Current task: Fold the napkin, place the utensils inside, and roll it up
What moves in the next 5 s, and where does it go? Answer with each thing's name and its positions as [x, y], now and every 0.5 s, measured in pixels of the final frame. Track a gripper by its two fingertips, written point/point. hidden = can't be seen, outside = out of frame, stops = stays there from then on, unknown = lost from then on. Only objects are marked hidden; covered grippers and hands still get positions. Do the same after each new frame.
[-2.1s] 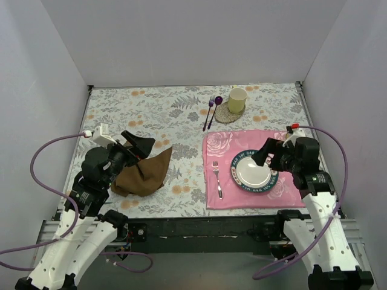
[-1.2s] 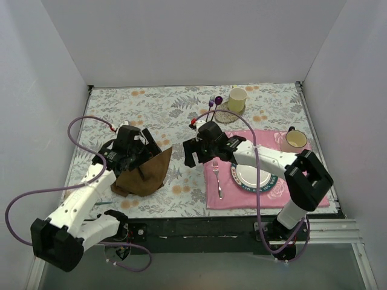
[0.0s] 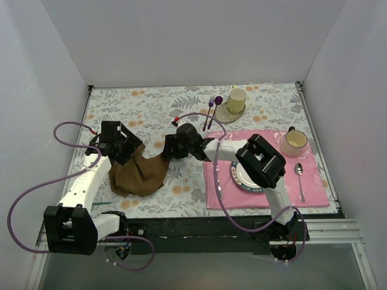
brown cloth napkin: [140, 171] [139, 170] [142, 114] [154, 97] [161, 113] [159, 136] [159, 137] [159, 137] [154, 139] [148, 142] [143, 148]
robot's left gripper: [130, 156]/[141, 143] [136, 155]/[137, 154] [125, 81]/[126, 80] [117, 54]/[118, 53] [120, 148]/[120, 147] [105, 154]/[109, 145] [117, 133]/[129, 119] [113, 137]/[122, 129] [94, 152]/[97, 142] [130, 136]/[136, 128] [112, 150]/[116, 139]
robot's right gripper: [162, 156]/[171, 155] [167, 156]/[169, 156] [168, 91]/[168, 91] [176, 72]/[176, 72] [168, 160]/[168, 160] [162, 181]/[163, 180] [172, 160]/[182, 156] [176, 149]/[183, 147] [181, 146]/[188, 145] [179, 141]/[190, 137] [167, 143]/[176, 139]

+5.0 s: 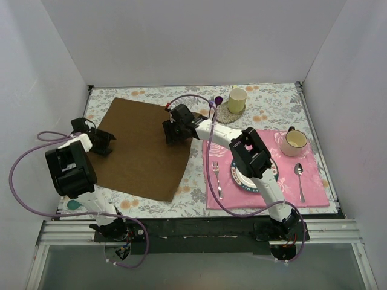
brown cloth napkin: [143, 148] [145, 138] [147, 139] [148, 140] [149, 141] [149, 141] [149, 141] [149, 141] [149, 140] [148, 140] [154, 139]
robot's left gripper: [112, 150]/[115, 139] [116, 145]/[120, 134] [118, 145]/[125, 132] [112, 153]/[120, 138] [95, 173]/[100, 158] [91, 184]/[96, 170] [89, 181]/[93, 170] [90, 185]/[94, 175] [90, 177]/[91, 174] [90, 171]/[90, 169] [115, 133]/[116, 132]
robot's right gripper: [167, 143]/[176, 139] [174, 124]/[182, 123] [176, 135]/[186, 131] [185, 170]/[186, 169] [189, 172]/[192, 170] [184, 165]/[188, 163] [184, 166]/[188, 163] [185, 168]/[189, 165] [186, 167]/[190, 165] [188, 170]/[192, 168] [191, 177]/[194, 175]

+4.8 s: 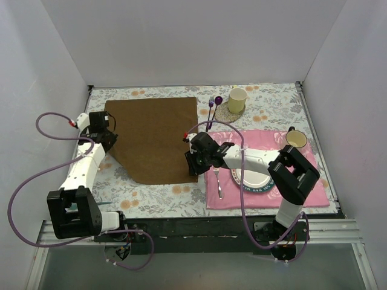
brown cloth napkin: [152, 139] [157, 139] [162, 136] [165, 133] [166, 132] stops
robot's left gripper: [108, 142]/[109, 141] [125, 125]/[127, 124] [159, 110]/[160, 110] [176, 109]/[177, 108] [182, 106]/[183, 105] [186, 104]/[187, 104] [186, 101]/[187, 101] [185, 100]/[186, 99] [185, 103]/[187, 102] [185, 100]/[197, 94] [137, 113]/[139, 111]
robot's right gripper: [190, 174]/[193, 172] [186, 181]/[190, 179] [200, 154]/[205, 153] [214, 147]/[219, 146] [214, 149]/[219, 148] [214, 153]/[219, 152] [214, 152]/[219, 152] [214, 153]/[219, 152] [214, 153]/[219, 152] [211, 157]/[216, 157] [176, 166]/[178, 165]

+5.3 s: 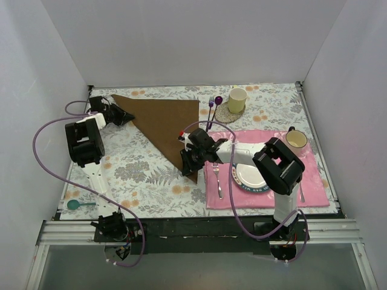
brown cloth napkin: [167, 129] [167, 129] [167, 129] [166, 129] [165, 129] [164, 130] [163, 131] [162, 133] [160, 138] stops
robot's left gripper: [134, 118]/[134, 116] [132, 110]/[132, 108] [135, 107]/[136, 105] [132, 103]/[132, 102] [128, 101]/[128, 100] [123, 98]/[124, 96] [121, 100]/[122, 99] [118, 103]/[118, 102] [110, 113]/[115, 104] [121, 115]/[132, 104] [95, 178]/[104, 159]
robot's right gripper: [182, 175]/[184, 174] [184, 171]/[187, 169] [190, 177]/[193, 176] [183, 170]/[185, 168] [190, 179]/[193, 178] [180, 167]/[183, 166] [187, 177]/[189, 176] [187, 186]/[190, 184] [187, 189]/[189, 188] [182, 177]/[187, 174] [180, 175]/[188, 169]

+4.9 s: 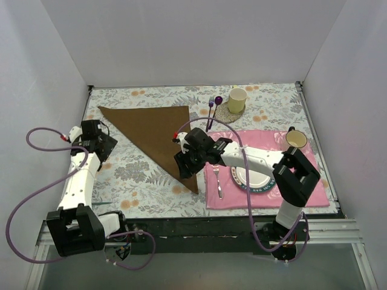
teal spoon: [88, 204] [88, 204] [88, 204] [88, 203] [89, 199] [103, 164] [148, 142] [145, 143] stops
robot's left gripper: [100, 164]/[111, 146] [94, 205]/[95, 185] [89, 205]/[86, 188] [92, 210]/[88, 194] [89, 203]/[87, 198] [103, 170]/[103, 168] [151, 143]/[152, 142] [145, 145]/[147, 143] stops
robot's right gripper: [181, 177]/[188, 171] [187, 179]/[195, 172] [190, 178]/[198, 171] [190, 177]/[197, 170] [191, 178]/[199, 172] [197, 170]/[204, 165] [215, 151]/[223, 148] [216, 153]/[225, 150] [216, 154]/[224, 151] stops

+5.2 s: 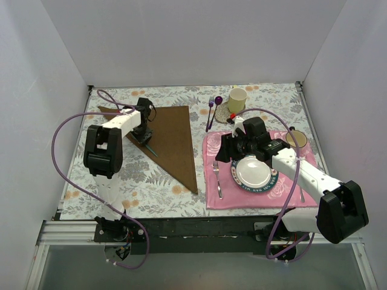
brown cloth napkin: [160, 138] [160, 138] [160, 138] [160, 138] [160, 138] [160, 138] [161, 138] [164, 140] [168, 143] [170, 145] [171, 146]
robot's left gripper: [143, 145]/[145, 143] [135, 141]/[149, 130] [108, 133]/[114, 123] [104, 126]/[108, 117] [102, 118]/[106, 111] [102, 115]/[104, 110] [104, 111]/[105, 110] [126, 107]/[127, 106] [145, 120]/[146, 120] [150, 133]/[152, 132] [153, 138]/[154, 137]
robot's right gripper: [215, 158]/[224, 155] [205, 169]/[213, 165] [187, 183]/[189, 182] [189, 184]/[189, 183] [189, 184]/[190, 184] [190, 184]/[190, 184] [189, 183]/[189, 182] [191, 169]/[191, 169] [199, 172]/[199, 172] [200, 173]/[201, 172] [201, 174]/[202, 174]

